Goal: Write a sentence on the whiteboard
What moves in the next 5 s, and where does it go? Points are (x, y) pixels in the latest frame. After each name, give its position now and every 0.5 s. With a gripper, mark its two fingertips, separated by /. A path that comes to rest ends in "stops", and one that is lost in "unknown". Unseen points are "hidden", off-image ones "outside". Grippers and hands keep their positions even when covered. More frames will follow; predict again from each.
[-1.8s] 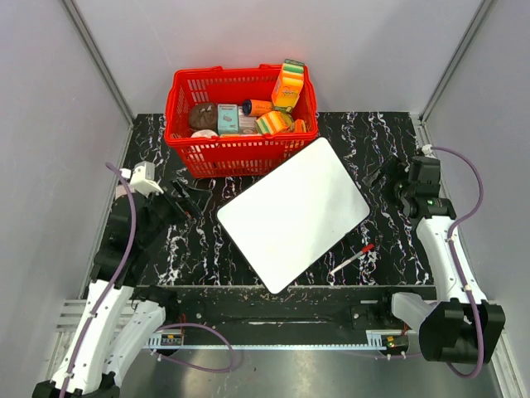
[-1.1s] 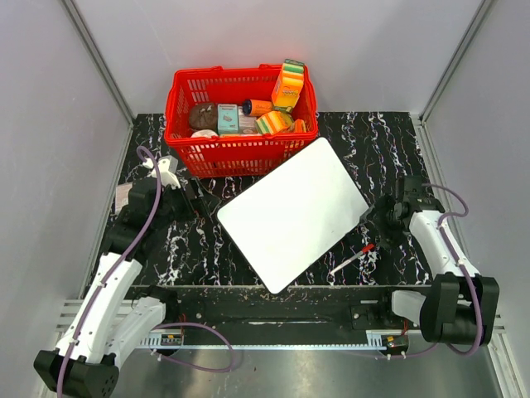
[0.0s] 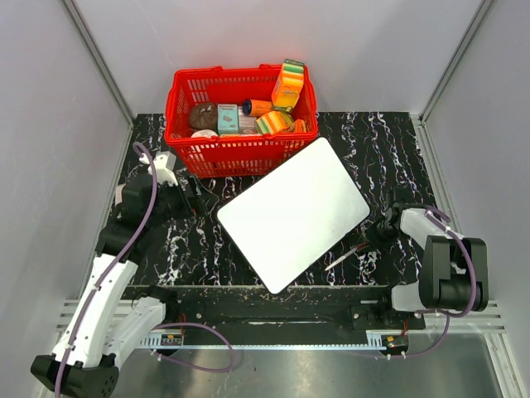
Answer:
marker with red cap: (348, 255) (353, 241) (329, 229) (306, 208) (304, 197) (300, 198) (296, 200) (296, 210) (297, 218) (298, 221) (302, 221)
robot's left gripper: (192, 199)/(217, 196) (187, 197)/(213, 196) (226, 202)/(245, 209) (279, 215)/(294, 226) (299, 221)/(303, 224) (301, 222)/(302, 222) (293, 224)/(294, 225) (290, 235)/(290, 236) (291, 243)/(292, 244) (292, 246)/(292, 248) (295, 246)/(296, 248)
robot's right gripper: (357, 248)/(358, 248) (366, 234)/(366, 235) (346, 204)/(346, 204) (307, 191)/(307, 192) (309, 184)/(310, 184) (299, 178)/(320, 187) (300, 193)/(317, 195) (295, 208)/(305, 203) (294, 215)/(296, 213) (295, 221)/(296, 218) (295, 227)/(296, 224)

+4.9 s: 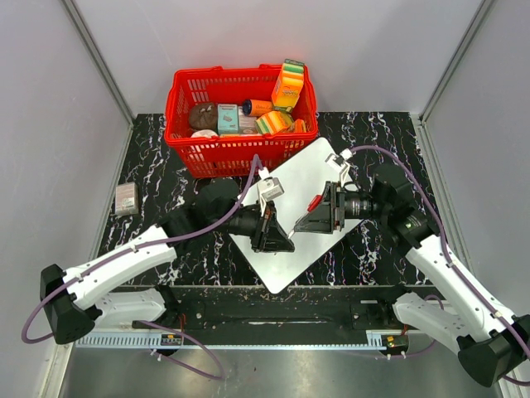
marker with red cap: (301, 221) (304, 225) (303, 223) (303, 223) (303, 223) (317, 223) (327, 221) (312, 186) (331, 188) (346, 190) (351, 189)
robot's left gripper: (294, 246)/(295, 247) (297, 248)/(297, 249) (296, 248)/(297, 250) (296, 248)/(296, 250) (294, 245)/(298, 255) (265, 228)/(284, 241) (225, 245)/(247, 247) (238, 250)/(261, 258) (286, 275)/(306, 295) (310, 277)/(319, 284) (330, 279)/(330, 279)
robot's right gripper: (295, 227)/(296, 224) (295, 228)/(295, 226) (296, 232)/(297, 229) (296, 230)/(296, 227) (296, 229)/(296, 229) (309, 226)/(310, 225) (324, 221)/(325, 221) (312, 184)/(312, 184) (332, 192)/(332, 193) (344, 189)/(345, 189) (351, 186)/(352, 186)

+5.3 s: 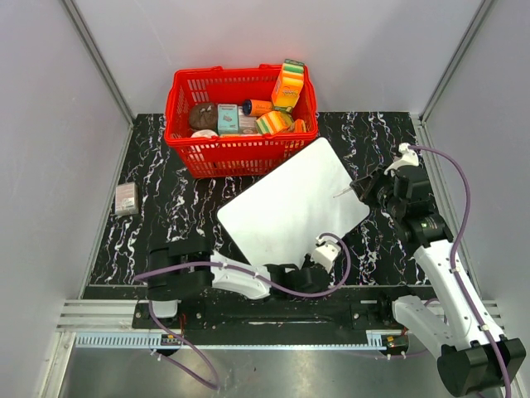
marker with red cap: (354, 187) (355, 185) (351, 187) (347, 187) (345, 186) (343, 188) (340, 194) (339, 201) (338, 203) (332, 198) (327, 189)
robot's left gripper: (326, 275)/(326, 275) (320, 271)/(320, 271) (303, 269)/(303, 269) (300, 270)/(300, 270) (309, 263)/(332, 282) (263, 222)/(288, 234) (214, 207)/(239, 217) (216, 205)/(239, 210) (208, 207)/(225, 202) (213, 211)/(228, 207) (213, 210)/(228, 206)
robot's right gripper: (355, 184)/(355, 184) (356, 183)/(356, 183) (351, 184)/(351, 184) (347, 184)/(348, 184) (346, 184)/(347, 184) (344, 187)/(344, 187) (338, 192)/(339, 192) (338, 203)/(338, 203) (336, 202)/(336, 202) (331, 199)/(332, 199) (326, 189)/(327, 189)

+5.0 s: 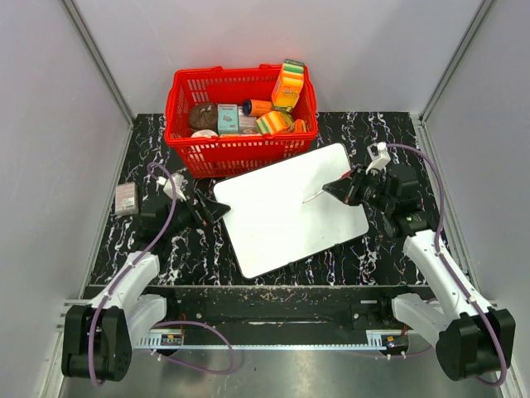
white whiteboard: (291, 210) (291, 210) (291, 210) (294, 209) (299, 207) (309, 203) (308, 204) (305, 205) (301, 206) stops
robot's left gripper: (213, 210)/(228, 206) (220, 208)/(232, 206) (229, 202)/(233, 203) (235, 202)/(235, 202) (239, 200)/(239, 200) (250, 198)/(251, 198) (249, 201)/(249, 201) (245, 204)/(245, 204) (237, 206)/(243, 209) (226, 213)/(241, 218) (234, 212)/(243, 215)
robot's right gripper: (326, 187)/(326, 187) (318, 179)/(318, 179) (319, 178)/(319, 178) (320, 178)/(321, 178) (322, 178)/(322, 178) (322, 178)/(323, 178) (322, 179)/(323, 179) (322, 180)/(322, 180) (322, 181)/(323, 181) stops

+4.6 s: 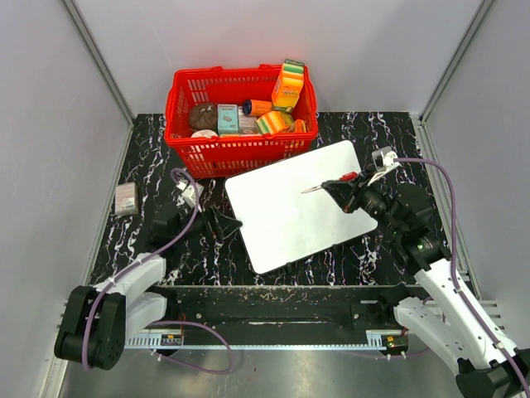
marker with red cap: (329, 184) (330, 185) (330, 186) (329, 186) (329, 185) (330, 182) (324, 182) (313, 184) (304, 185) (302, 182) (307, 174)
robot's left gripper: (227, 217)/(241, 221) (237, 210)/(245, 212) (244, 207)/(245, 208) (245, 209)/(246, 209) stops
robot's right gripper: (325, 182)/(326, 182) (326, 183)/(327, 183) (326, 184)/(327, 184) (326, 186)/(326, 186) (325, 184)/(325, 184) (329, 180)/(330, 180) (327, 178)/(328, 178) (305, 184)/(306, 184) (301, 184)/(302, 183) (299, 182)/(299, 181) (298, 175)/(299, 175)

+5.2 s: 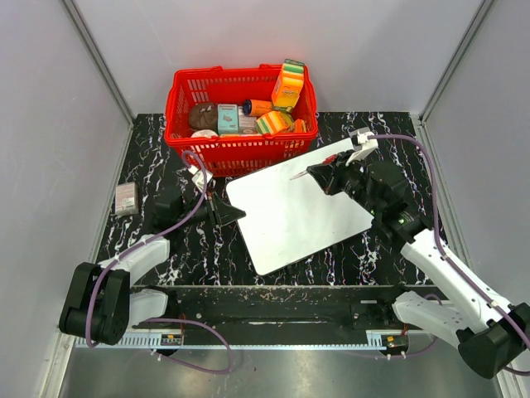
marker with red cap: (313, 167) (314, 169) (312, 171) (311, 175) (308, 180) (303, 184) (291, 190) (282, 188) (275, 186) (273, 185) (272, 181)
robot's right gripper: (310, 167)/(311, 167) (311, 168)/(312, 168) (309, 170)/(310, 170) (308, 174)/(308, 174) (305, 178)/(305, 178) (300, 182)/(301, 182) (287, 191)/(288, 191) (281, 185)/(281, 184) (272, 186)/(273, 186) (270, 186)/(270, 186) (270, 179)/(271, 178)

